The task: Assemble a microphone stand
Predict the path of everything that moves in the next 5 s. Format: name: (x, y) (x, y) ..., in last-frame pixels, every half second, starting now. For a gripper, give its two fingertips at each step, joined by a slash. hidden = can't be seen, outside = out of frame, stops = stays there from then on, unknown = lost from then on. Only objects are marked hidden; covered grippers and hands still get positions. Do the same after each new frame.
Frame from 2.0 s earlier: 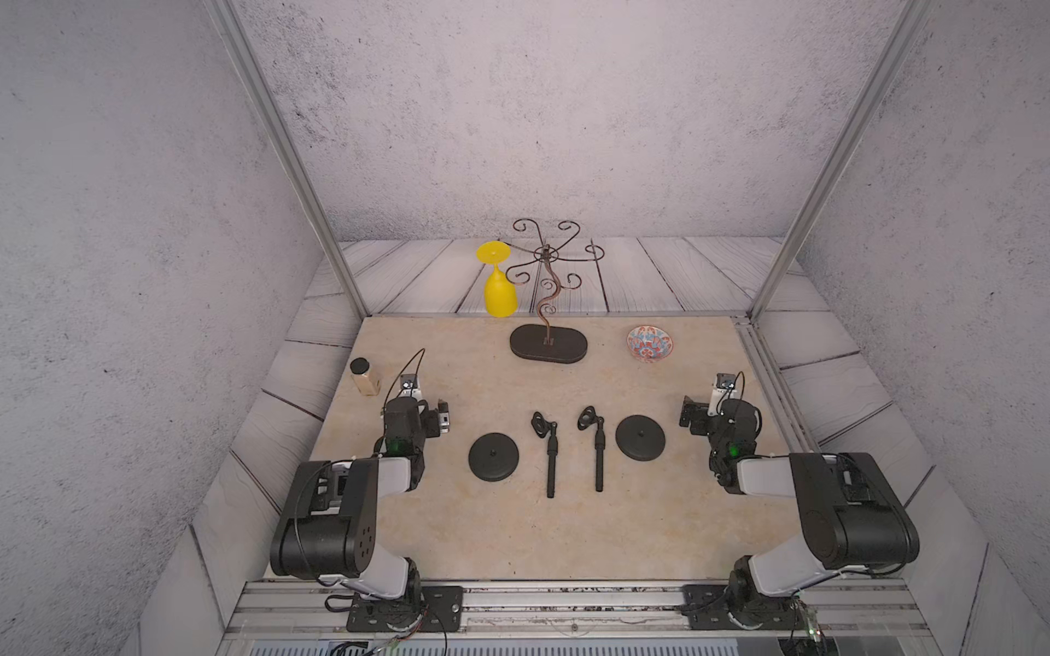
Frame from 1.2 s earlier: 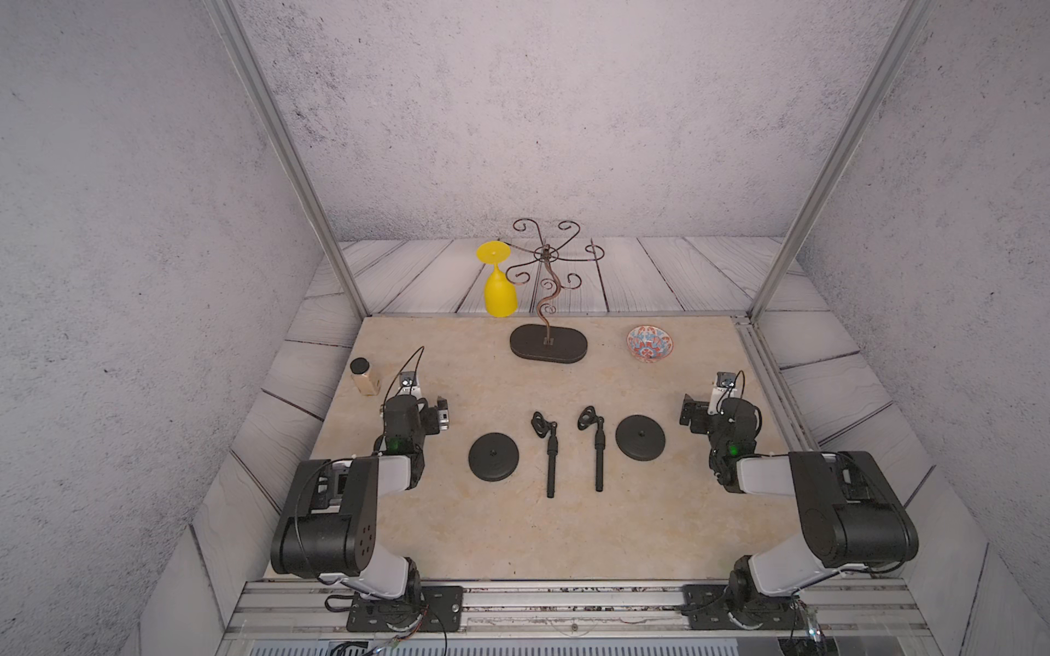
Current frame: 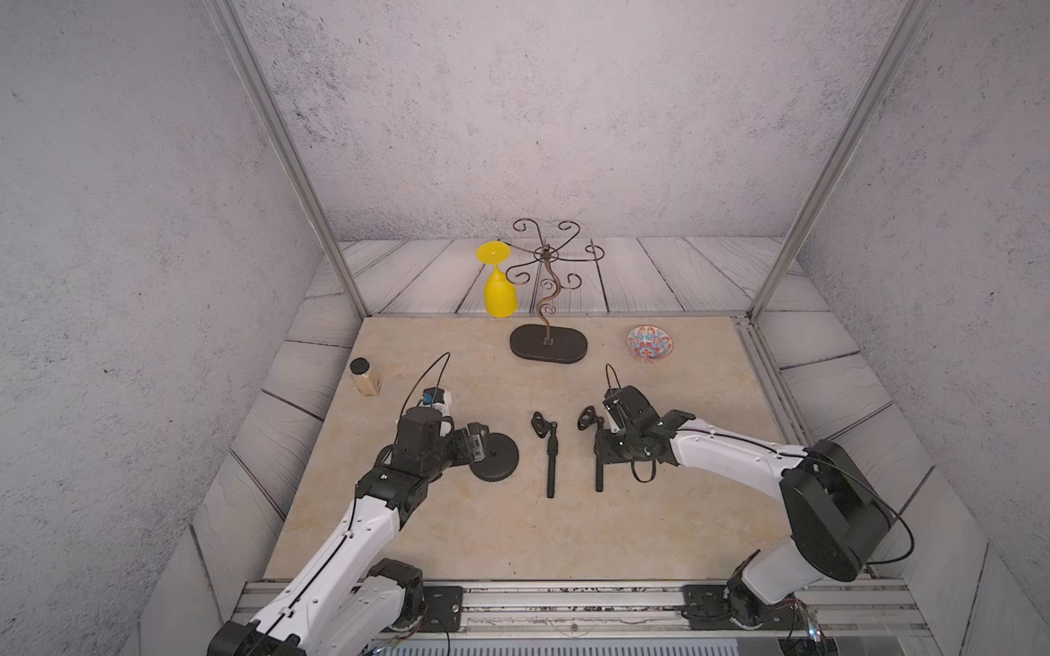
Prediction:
black stand pole with microphone clip: (596, 446) (597, 448) (601, 445) (605, 442) (609, 440) (612, 442) (619, 443) (629, 429) (638, 417) (644, 410) (649, 406)
robot's left gripper: (455, 436)/(486, 429) (474, 444)/(503, 438) (523, 414)/(548, 411) (591, 391)/(605, 388) (592, 404)/(605, 402) (594, 405)/(606, 403) (605, 413)/(611, 413) (622, 403)/(627, 404) (640, 397)/(645, 399) (652, 382)/(656, 385) (652, 385)/(657, 388)
robot's right gripper: (597, 449)/(615, 447) (598, 458)/(609, 457) (603, 454)/(608, 453) (603, 447)/(608, 444) (611, 453)/(616, 451) (610, 453)/(615, 451) (614, 458)/(619, 456) (620, 444)/(626, 442) (634, 427)/(639, 426) (643, 409)/(649, 408) (642, 413)/(648, 412)

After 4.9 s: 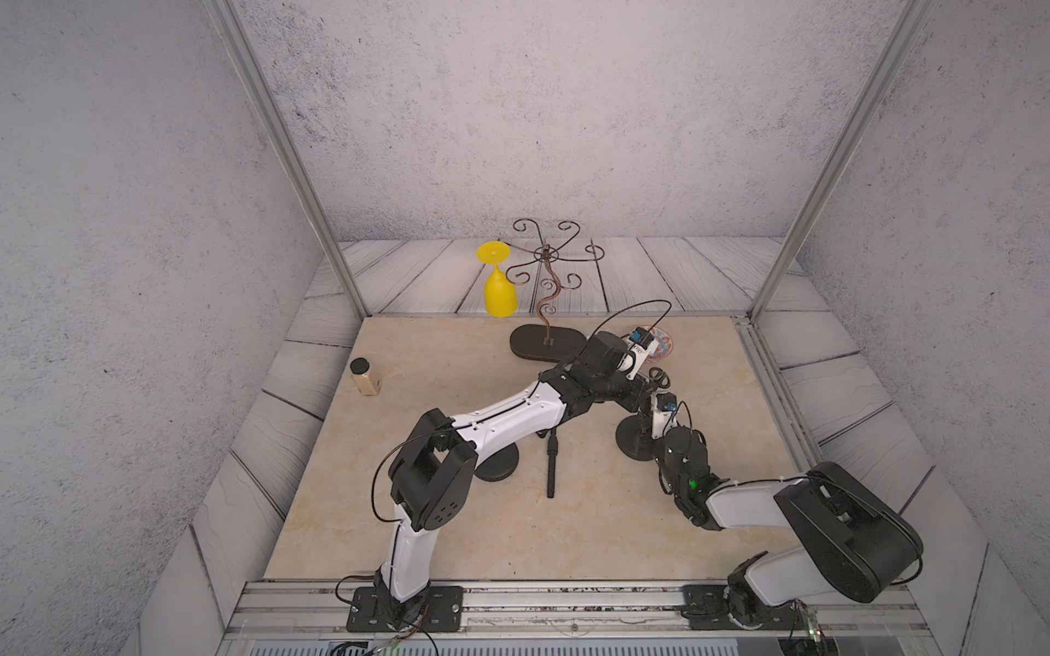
robot's right gripper: (643, 413)/(649, 412) (638, 417)/(644, 416) (639, 416)/(645, 415) (643, 414)/(649, 413) (642, 416)/(648, 415) (648, 439)/(648, 439) (646, 418)/(651, 417) (641, 432)/(659, 426) (640, 433)/(657, 430) (640, 424)/(647, 422) (642, 420)/(649, 419)

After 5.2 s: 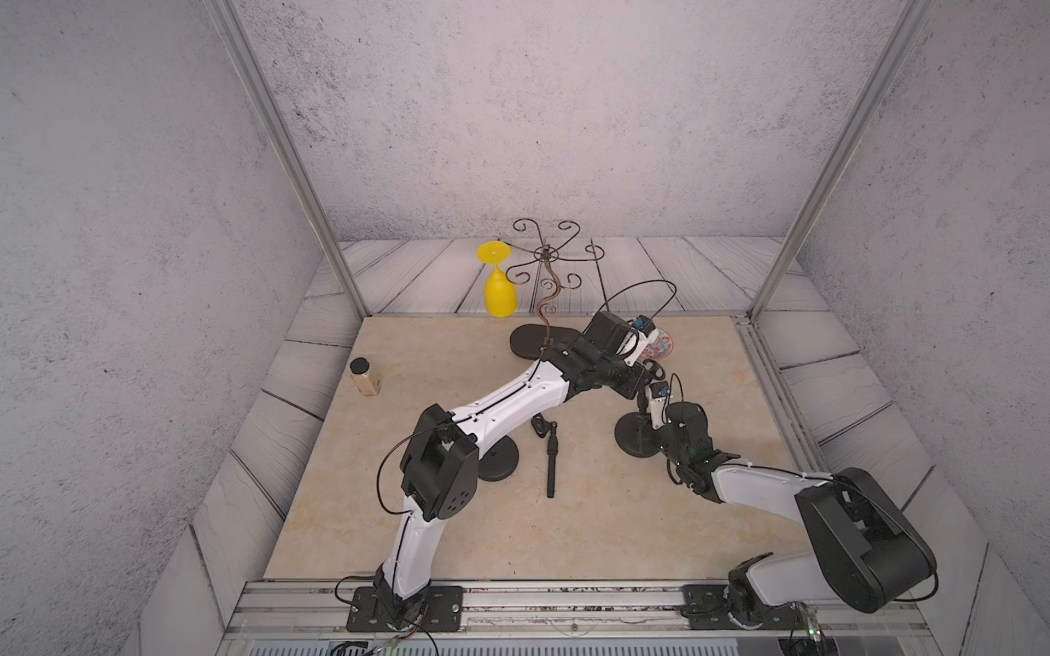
black stand pole with microphone clip: (645, 397) (645, 397) (643, 397) (643, 397) (645, 403) (632, 414) (610, 417) stops
round black stand base: (638, 433) (638, 433) (638, 433) (638, 433) (648, 431) (634, 443) (610, 448) (607, 448) stops
robot's left gripper: (646, 378)/(651, 381) (647, 377)/(651, 380) (645, 379)/(649, 381) (645, 379)/(650, 382) (642, 386)/(647, 389) (628, 398)/(633, 401) (604, 405)/(609, 408) (600, 405)/(605, 408) (599, 401)/(604, 404) stops
robot's right gripper: (641, 417)/(647, 416) (639, 417)/(645, 415) (637, 419)/(644, 418) (639, 419)/(645, 419) (651, 427)/(652, 427) (622, 440)/(622, 440) (593, 445)/(593, 445) (591, 453)/(601, 446) (599, 453)/(612, 442) (593, 434)/(602, 428) (596, 427)/(601, 424)

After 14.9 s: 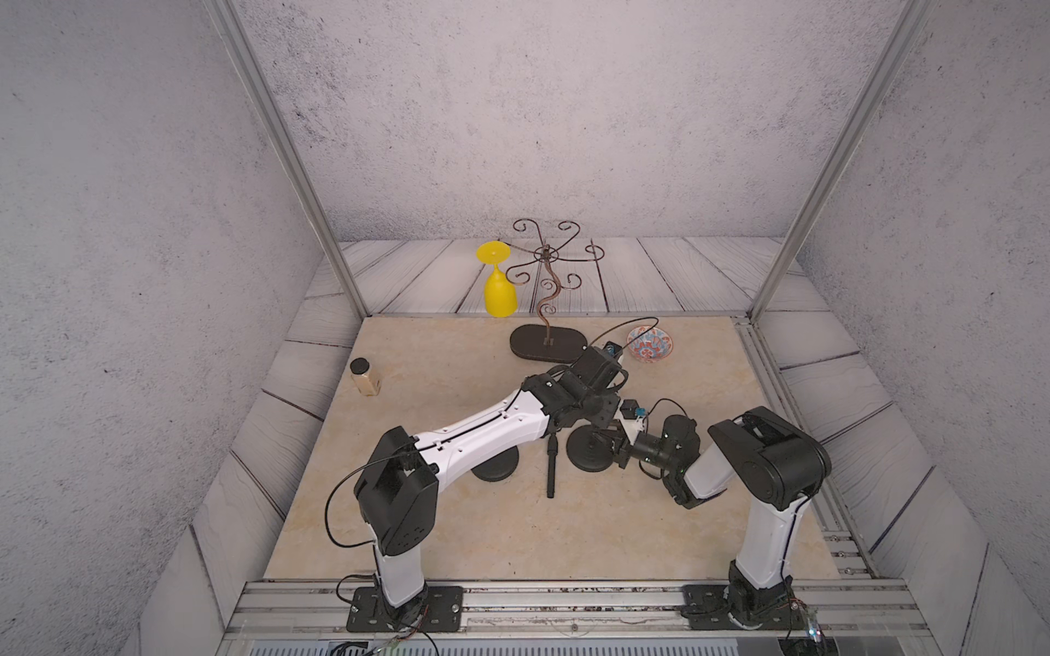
black stand pole with microphone clip: (599, 413) (599, 413) (599, 413) (599, 413) (598, 412) (596, 411) (596, 410) (600, 396) (606, 376) stops
round black stand base: (591, 448) (591, 446) (591, 446) (589, 448) (588, 447) (587, 446) (587, 446) (589, 434) (592, 420) stops
robot's left gripper: (601, 401)/(607, 404) (598, 402)/(604, 404) (599, 402)/(604, 405) (599, 402)/(605, 405) (597, 401)/(603, 404) (582, 415)/(602, 425) (548, 422)/(578, 431) (525, 451)/(547, 439) (558, 432)/(569, 414) (568, 431)/(576, 414) (578, 426)/(582, 418)
robot's right gripper: (590, 428)/(592, 424) (588, 426)/(593, 424) (580, 456)/(598, 441) (587, 429)/(590, 425) (584, 426)/(590, 424) (579, 453)/(600, 442) (585, 442)/(603, 429) (587, 421)/(591, 418) (599, 379)/(604, 377) (595, 393)/(599, 391) (591, 390)/(595, 388)

